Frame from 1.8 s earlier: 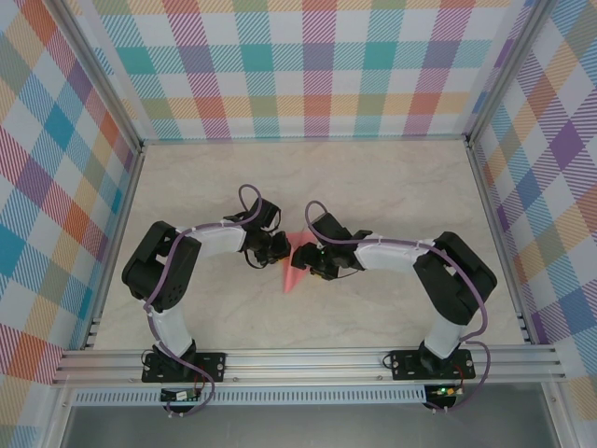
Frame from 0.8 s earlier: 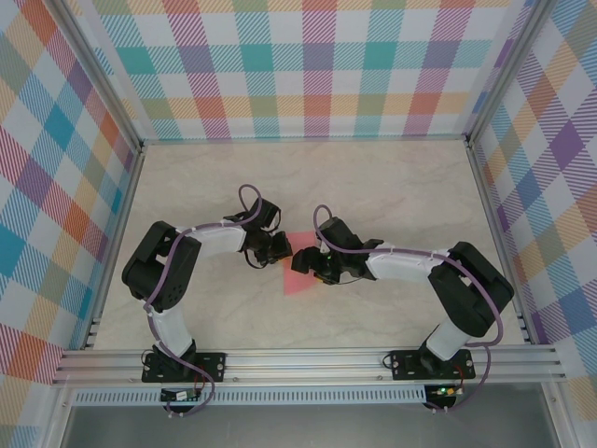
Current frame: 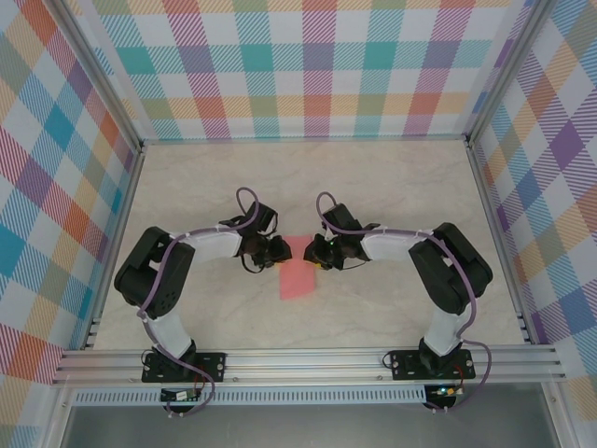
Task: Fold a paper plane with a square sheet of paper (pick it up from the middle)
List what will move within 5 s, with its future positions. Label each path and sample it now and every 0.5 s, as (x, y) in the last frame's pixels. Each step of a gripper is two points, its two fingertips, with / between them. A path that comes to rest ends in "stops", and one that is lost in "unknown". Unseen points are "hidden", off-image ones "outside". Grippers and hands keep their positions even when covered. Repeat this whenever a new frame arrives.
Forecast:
robot's left gripper: (284, 260)/(289, 258) (272, 265)/(284, 263) (283, 288)/(298, 300) (309, 292)/(319, 305) (299, 293)/(308, 303) (300, 293)/(304, 298) (293, 287)/(295, 288) (299, 289)/(312, 303) (305, 288)/(305, 288) (301, 283)/(301, 283) (293, 281)/(293, 281)
robot's right gripper: (306, 259)/(310, 261) (308, 264)/(310, 265) (309, 266)/(311, 268) (308, 264)/(310, 266) (308, 264)/(311, 266) (308, 264)/(311, 266) (308, 265)/(311, 267) (308, 265)/(311, 267) (308, 265)/(311, 267) (313, 258)/(321, 263) (307, 249)/(310, 250)

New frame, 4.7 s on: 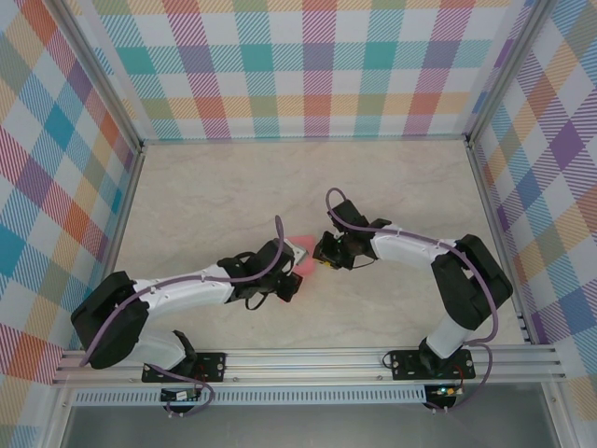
robot's right gripper: (316, 258)/(321, 261) (303, 248)/(305, 250) (303, 254)/(306, 255) stops

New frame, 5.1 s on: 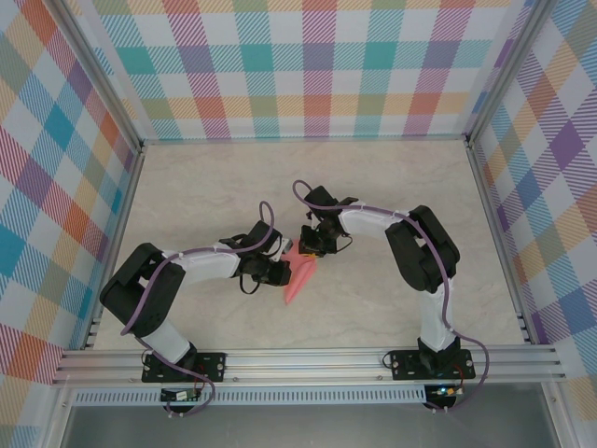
robot's right gripper: (302, 254)/(306, 255) (302, 254)/(306, 255) (303, 254)/(306, 255) (303, 254)/(309, 255) (322, 260)/(325, 261) (290, 288)/(291, 288) (288, 292)/(288, 292) (288, 295)/(288, 295) (288, 296)/(289, 296) stops

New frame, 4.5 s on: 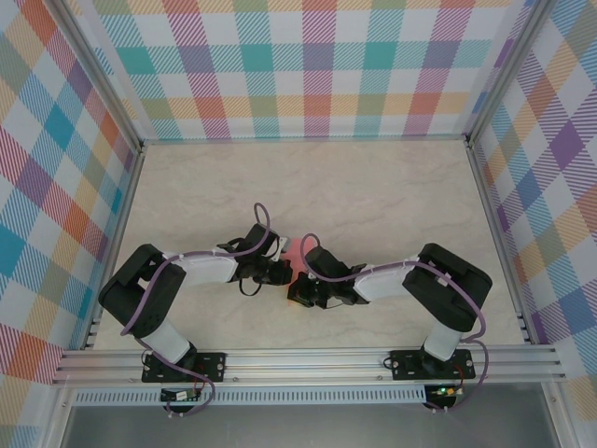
robot's right gripper: (288, 298)/(289, 298) (286, 300)/(286, 300) (295, 283)/(296, 283) (298, 281)/(299, 281) (299, 282)/(300, 283) (303, 267)/(304, 268) (306, 272)/(307, 273) (308, 259)/(309, 260) (314, 266)/(315, 267) (321, 267)/(322, 268) (311, 263)/(313, 264)

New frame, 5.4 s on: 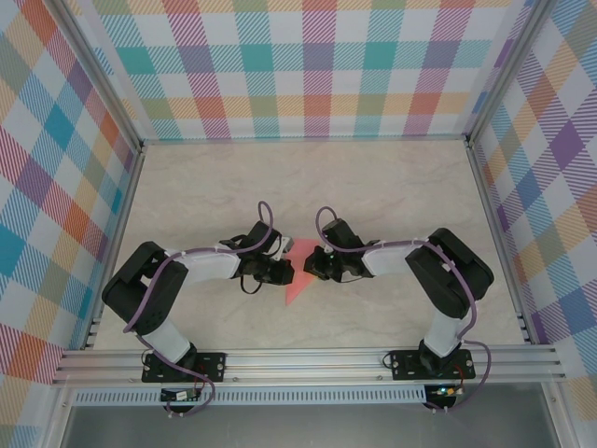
robot's left gripper: (289, 278)/(291, 278) (278, 264)/(285, 264) (293, 279)/(293, 279) (291, 280)/(291, 280) (288, 280)/(291, 279) (300, 274)/(301, 274) (305, 288)/(305, 288) (300, 291)/(300, 291) (298, 288)/(300, 288) (295, 293)/(297, 292) (288, 297)/(290, 297)

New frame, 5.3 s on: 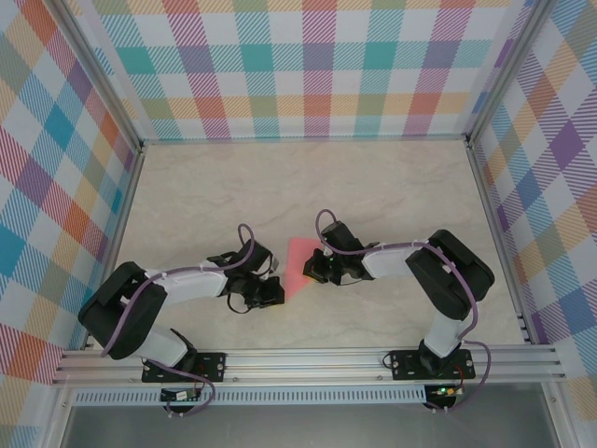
robot's left gripper: (281, 303)/(283, 303) (283, 291)/(285, 290) (291, 287)/(292, 287) (290, 287)/(291, 287) (290, 287)/(290, 287) (289, 287)/(289, 287) (289, 287)/(289, 287) (289, 287)/(289, 287) (288, 287)/(288, 287) (281, 288)/(283, 288) (285, 274)/(288, 274)
robot's right gripper: (305, 274)/(305, 274) (305, 273)/(305, 274) (306, 273)/(307, 273) (297, 276)/(298, 276) (300, 279)/(301, 280) (317, 266)/(318, 267) (322, 262)/(323, 263) (309, 269)/(311, 270) (315, 267)/(319, 269) (326, 261)/(337, 268) (318, 262)/(330, 270)

